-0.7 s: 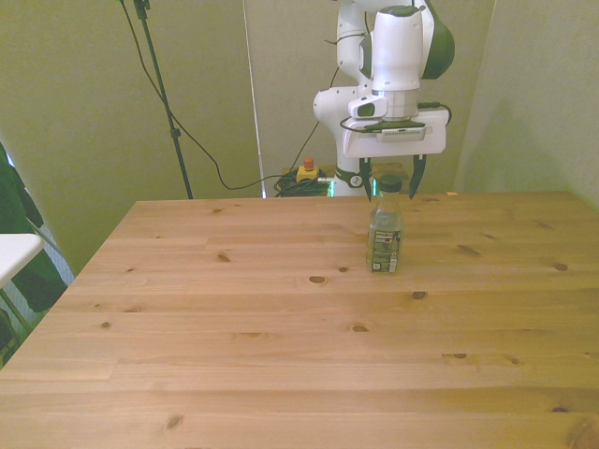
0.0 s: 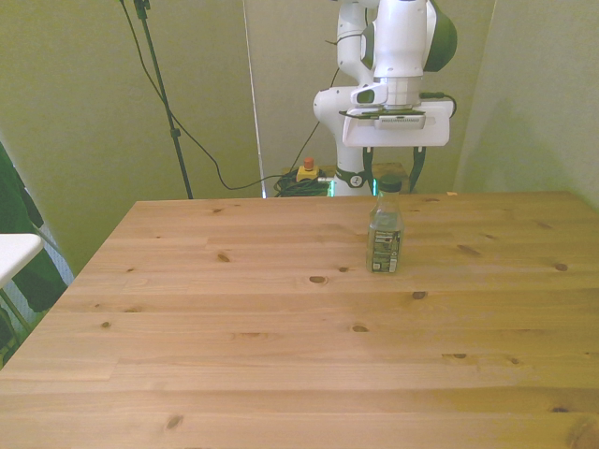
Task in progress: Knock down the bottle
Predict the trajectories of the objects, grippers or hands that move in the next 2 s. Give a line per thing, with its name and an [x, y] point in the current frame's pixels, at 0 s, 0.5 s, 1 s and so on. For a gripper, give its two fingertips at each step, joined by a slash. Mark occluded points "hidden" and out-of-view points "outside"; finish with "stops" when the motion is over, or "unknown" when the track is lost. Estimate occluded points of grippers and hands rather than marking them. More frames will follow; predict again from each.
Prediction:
clear plastic bottle with green cap: [386, 229] [386, 229] [386, 229] [387, 239] [408, 297]
robot gripper: [373, 195]/[410, 194] [380, 193]/[397, 193] [383, 195]/[387, 195] [379, 216]/[383, 216] [393, 243]/[397, 243]

